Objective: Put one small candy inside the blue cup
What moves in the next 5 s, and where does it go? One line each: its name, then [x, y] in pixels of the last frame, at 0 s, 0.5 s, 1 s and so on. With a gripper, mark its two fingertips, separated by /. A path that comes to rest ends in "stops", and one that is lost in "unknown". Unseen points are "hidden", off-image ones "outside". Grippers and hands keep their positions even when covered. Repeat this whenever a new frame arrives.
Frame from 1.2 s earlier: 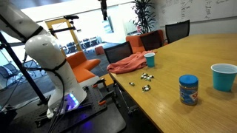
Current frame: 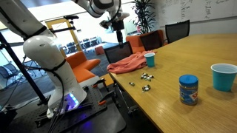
small wrapped candy: [132, 84] [132, 84] [132, 84] [132, 84] [132, 84] [132, 84] [132, 84] [132, 83] [134, 76] [138, 64] [141, 51]
gripper: [122, 48]/[122, 47] [124, 66]/[125, 63] [125, 68]/[127, 64] [129, 77]/[130, 71] [130, 83]/[130, 76] [131, 86]/[132, 79] [132, 88]/[132, 81] [132, 87]/[132, 85] [134, 74]/[134, 73] [138, 55]/[137, 53] [142, 52]/[141, 50]

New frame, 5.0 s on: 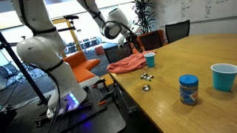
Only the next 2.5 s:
small wrapped candy: [141, 51] [146, 52] [146, 52] hidden hidden hidden
gripper: [142, 52]/[141, 50] [147, 53]/[147, 51] [146, 53]/[146, 51] [148, 52]/[147, 51] [149, 53]/[148, 50] [145, 44]/[144, 39]

